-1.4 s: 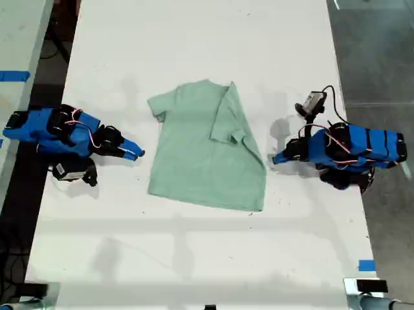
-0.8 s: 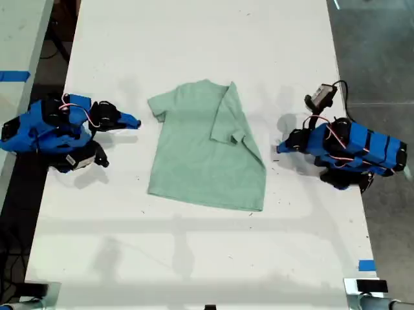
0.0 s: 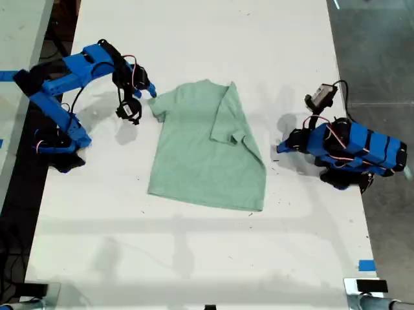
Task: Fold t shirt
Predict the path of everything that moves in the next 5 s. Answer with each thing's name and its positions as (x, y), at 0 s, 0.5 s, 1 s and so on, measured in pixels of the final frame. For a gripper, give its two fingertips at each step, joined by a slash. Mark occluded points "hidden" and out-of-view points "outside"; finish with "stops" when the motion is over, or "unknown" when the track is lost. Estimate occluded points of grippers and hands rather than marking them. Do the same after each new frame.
robot's left gripper: (147, 93)/(155, 93) (155, 100)/(160, 100) (165, 99)/(166, 99) (196, 115)/(197, 115) (208, 128)/(216, 128) (179, 92)/(179, 92) (141, 120)/(141, 120) stops

